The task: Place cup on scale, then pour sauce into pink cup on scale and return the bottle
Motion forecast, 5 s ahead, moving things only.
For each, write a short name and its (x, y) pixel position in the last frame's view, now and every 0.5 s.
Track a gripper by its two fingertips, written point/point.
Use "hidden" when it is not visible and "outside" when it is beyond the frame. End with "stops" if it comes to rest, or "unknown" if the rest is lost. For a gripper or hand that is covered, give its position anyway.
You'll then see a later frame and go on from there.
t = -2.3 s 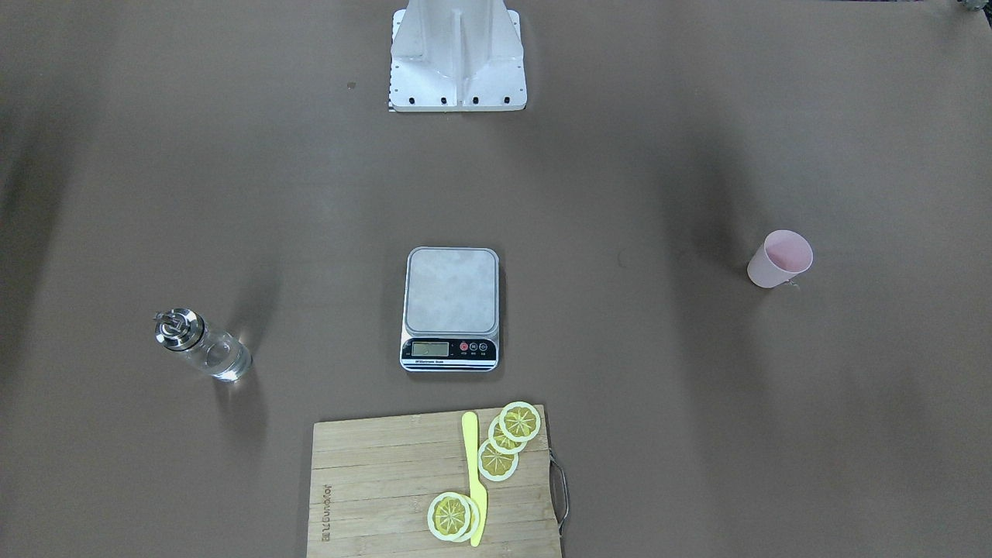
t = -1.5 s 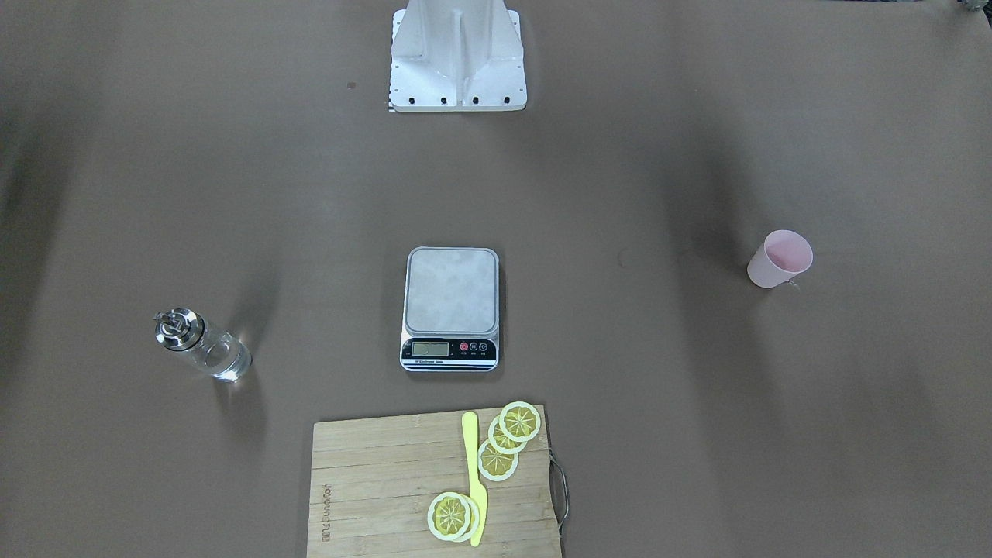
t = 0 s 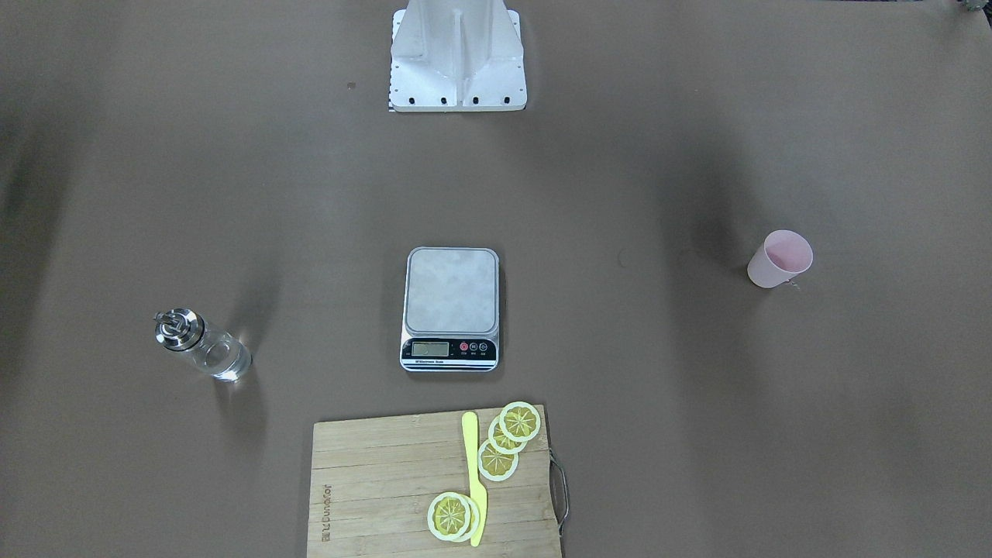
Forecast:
pink plastic cup: (780, 259) (780, 259) (780, 259) (780, 259) (780, 259) (765, 262) (740, 268) (703, 271) (560, 254) (480, 260) (451, 266)
robot's left gripper: outside outside/(938, 262) (886, 263)/(832, 267) (840, 257)/(791, 261) (826, 255)/(782, 257) (810, 256)/(787, 258) (792, 263)/(791, 263) (721, 264)/(719, 265) (568, 242)/(567, 242) (490, 252)/(489, 253) (471, 256)/(469, 256)

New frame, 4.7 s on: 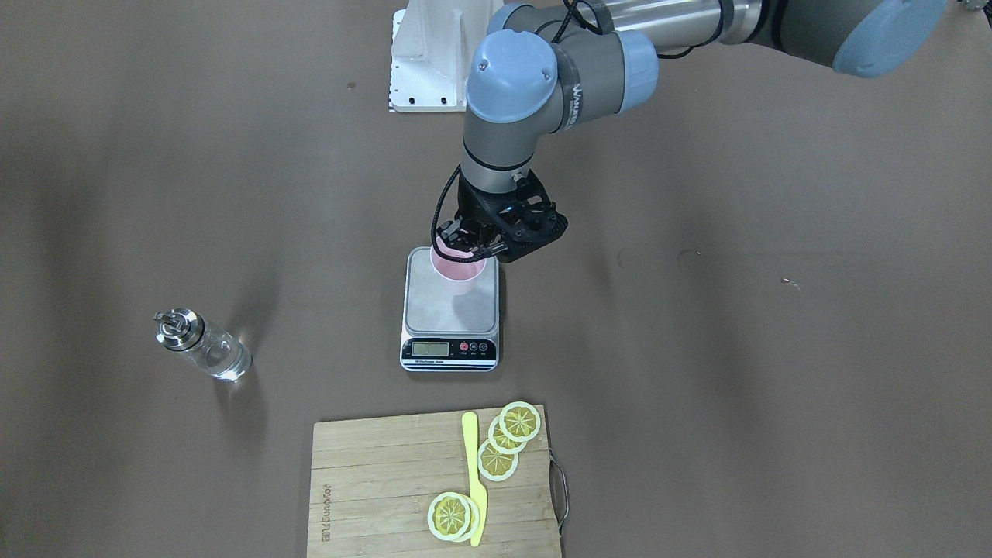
robot's left gripper: (479, 254)/(477, 254) (466, 257)/(464, 258) (480, 256)/(453, 268) (534, 232)/(480, 252) (575, 224)/(521, 244) (593, 230)/(538, 249) (625, 239)/(570, 258) (638, 245)/(582, 265) (643, 251)/(587, 271) stops
robot's right gripper: outside outside outside outside (80, 215)/outside (164, 239)/(98, 262) (194, 277)/(133, 299) (218, 300)/(158, 323) (227, 321)/(167, 342) (234, 333)/(174, 354) (235, 345)/(176, 364)

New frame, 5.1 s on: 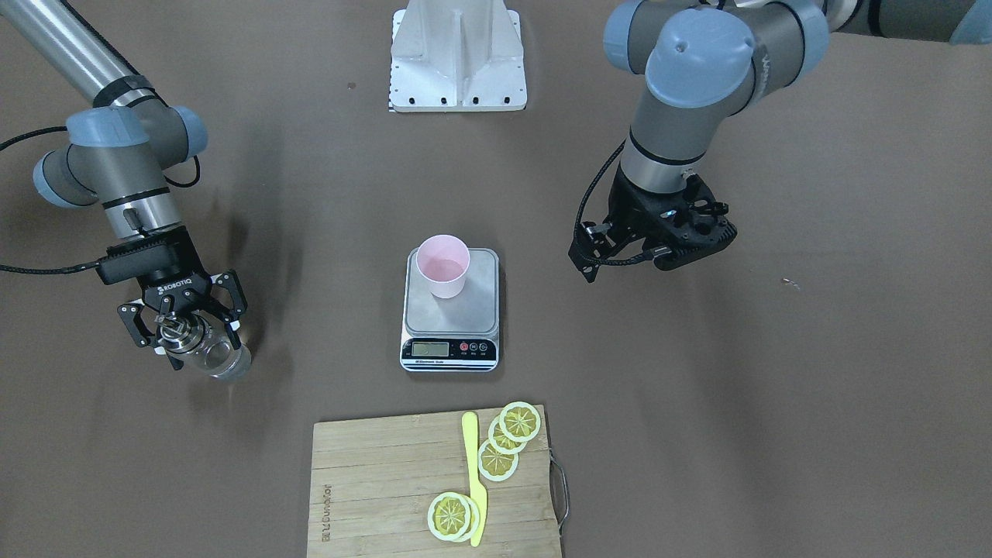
clear glass bottle with metal spout: (203, 346) (207, 355) (214, 362) (265, 327) (307, 295) (300, 280) (296, 269) (306, 273) (315, 277) (323, 283) (324, 295)
robot's left gripper: (645, 256)/(589, 277) (660, 261)/(603, 282) (788, 284)/(721, 298) (917, 311)/(839, 315) (944, 327)/(868, 331) (946, 330)/(871, 334) (946, 331)/(871, 335) (947, 332)/(873, 337) (950, 342)/(877, 346) stops
robot's right gripper: (235, 347)/(178, 365) (227, 362)/(179, 378) (243, 372)/(187, 389) (278, 359)/(225, 371) (331, 304)/(297, 301) (314, 287)/(294, 274) (305, 288)/(293, 272) (319, 298)/(313, 281) (327, 301)/(323, 283) (334, 302)/(324, 284) (349, 309)/(324, 298)

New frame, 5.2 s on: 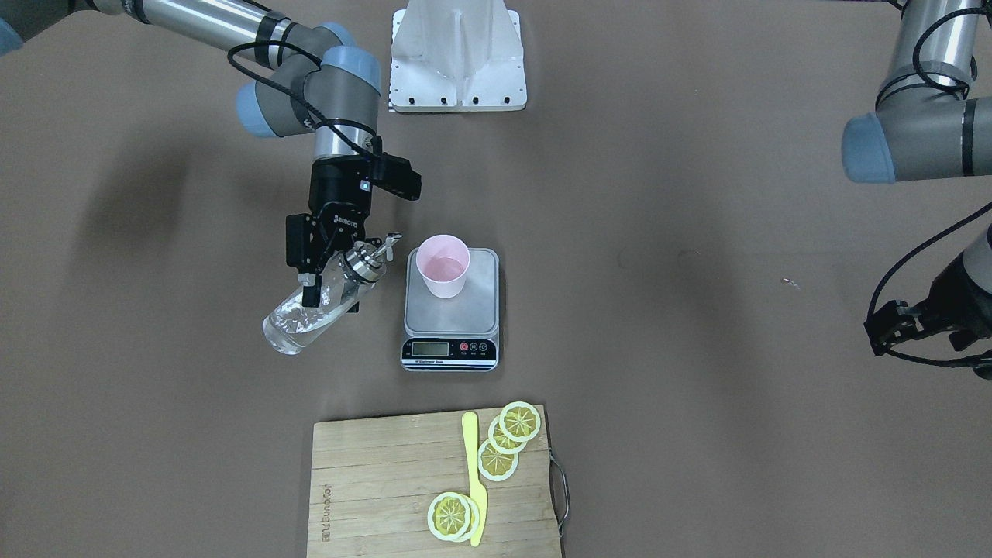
clear glass bottle with metal spout: (324, 301) (227, 301) (143, 304) (112, 309) (112, 313) (115, 311) stops
robot's left gripper: (951, 345)/(877, 349) (949, 344)/(874, 347) (947, 340)/(871, 343) (947, 340)/(871, 342) (946, 339)/(871, 341) (946, 339)/(871, 341) (946, 339)/(871, 341) (947, 339)/(871, 341) (948, 338)/(873, 341) (951, 336)/(876, 338) outside/(928, 330)
robot's right gripper: (345, 314)/(310, 309) (263, 315)/(211, 317) (150, 313)/(94, 318) (131, 323)/(84, 327) (131, 325)/(85, 328) (133, 326)/(87, 328) (149, 316)/(91, 321) (142, 279)/(77, 287) (94, 229)/(28, 239) outside outside

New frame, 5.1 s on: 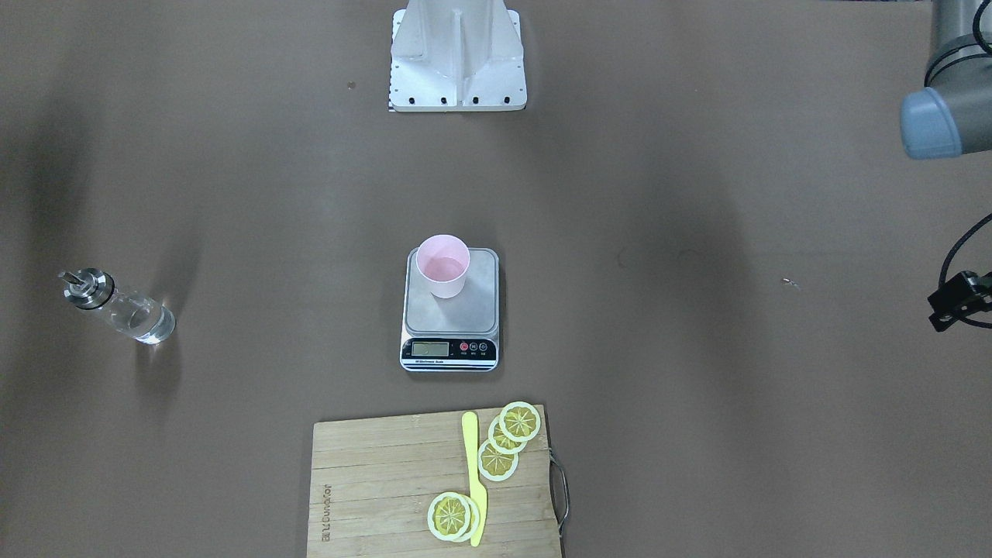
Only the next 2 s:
robot's left gripper: outside/(938, 324) outside outside outside outside

